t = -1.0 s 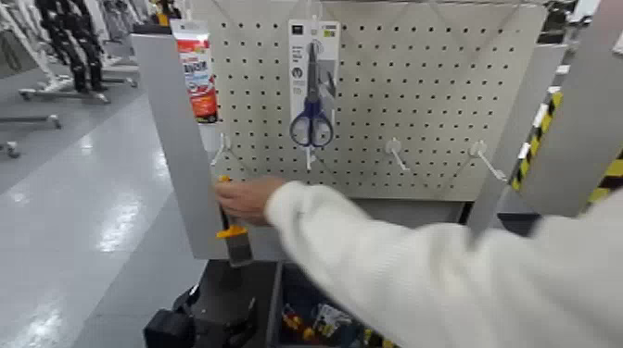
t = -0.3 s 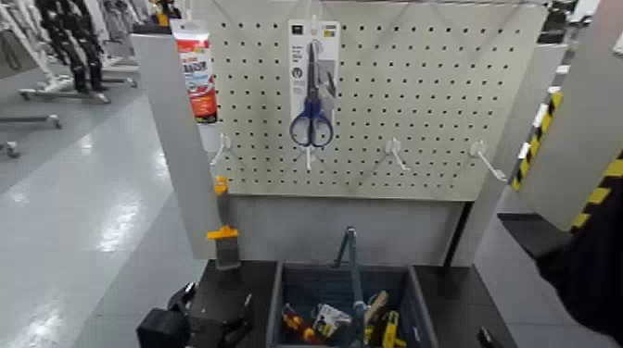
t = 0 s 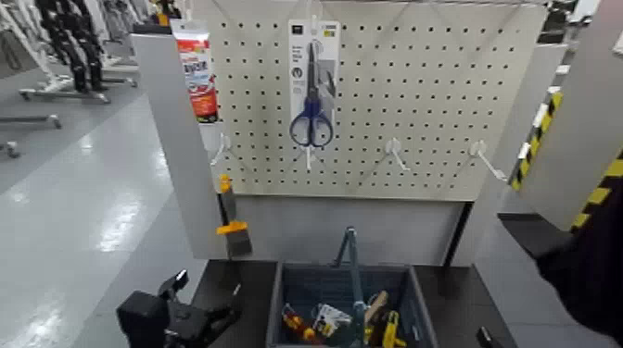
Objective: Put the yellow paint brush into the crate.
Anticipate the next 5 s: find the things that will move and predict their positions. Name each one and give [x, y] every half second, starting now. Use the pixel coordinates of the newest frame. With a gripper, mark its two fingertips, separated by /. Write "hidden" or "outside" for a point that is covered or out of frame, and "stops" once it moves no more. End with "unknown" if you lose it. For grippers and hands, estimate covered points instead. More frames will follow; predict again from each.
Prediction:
robot's left gripper: [186, 277]/[240, 291] [171, 249]/[220, 265] [173, 221]/[218, 239] [187, 207]/[226, 226] [201, 199]/[236, 219] [217, 195]/[248, 214] [231, 193]/[252, 205] [244, 198]/[246, 199] [244, 202]/[246, 202] [233, 200]/[235, 200] [239, 188]/[241, 189]

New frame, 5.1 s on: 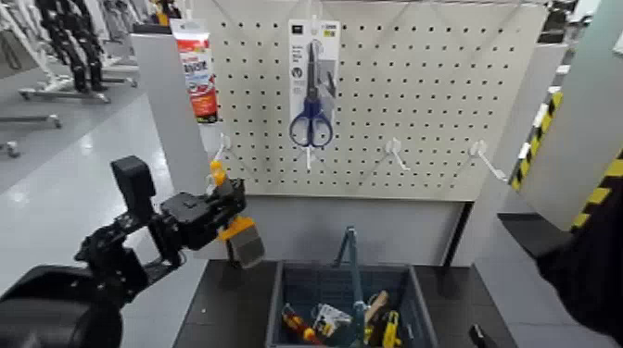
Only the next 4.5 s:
yellow and grey paint brush: [235, 220] [276, 253] [301, 290] [320, 299] [319, 296] [309, 304] stops
robot's left gripper: [244, 187]/[245, 188] [280, 217]/[281, 217] [305, 255]/[306, 255] [329, 270]/[330, 270] [323, 266]/[338, 267] [288, 242]/[324, 246] [264, 226]/[309, 240] [226, 248]/[277, 265] [197, 282]/[253, 296] [189, 293]/[247, 306]

